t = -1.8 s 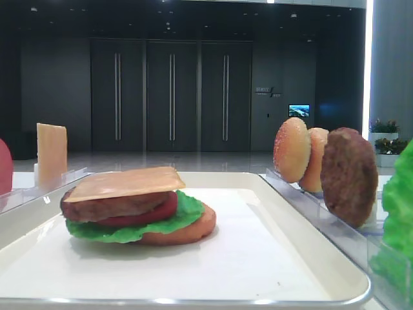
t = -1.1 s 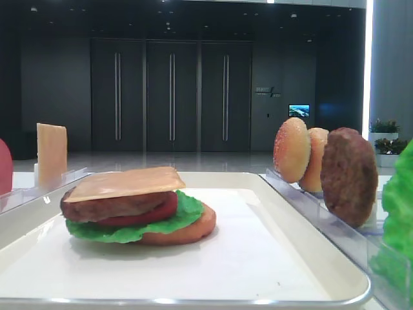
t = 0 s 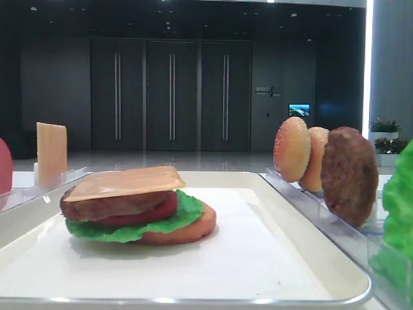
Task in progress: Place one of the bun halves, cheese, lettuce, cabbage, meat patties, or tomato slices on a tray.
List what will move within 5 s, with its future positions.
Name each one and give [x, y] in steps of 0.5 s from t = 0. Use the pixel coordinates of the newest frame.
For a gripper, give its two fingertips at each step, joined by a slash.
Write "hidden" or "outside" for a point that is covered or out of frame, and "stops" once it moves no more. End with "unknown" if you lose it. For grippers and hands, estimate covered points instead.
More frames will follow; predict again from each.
sesame bun half: [292, 149] [292, 149] [292, 149] [292, 146] [292, 127] [293, 102] [273, 90] [226, 102] [144, 71] [124, 102] [122, 139]
robot's right gripper: outside [389, 92]/outside [282, 102]/[306, 103] [274, 122]/[300, 123] [278, 148]/[295, 147] [280, 107]/[293, 108] [260, 83]/[276, 84] [201, 92]/[221, 98] [121, 32]/[136, 53] [111, 98]/[125, 117] [117, 114]/[131, 133]

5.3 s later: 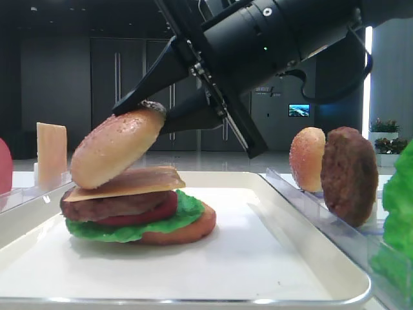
sesame bun half: [117, 145] [120, 151] [131, 162] [134, 166] stops
robot's right gripper: [108, 121]/[123, 139] [113, 127]/[128, 144] [125, 147]/[153, 172] [132, 148]/[170, 182] [125, 134]/[170, 173] [132, 116]/[178, 149] [266, 96]/[308, 94] outside outside outside outside

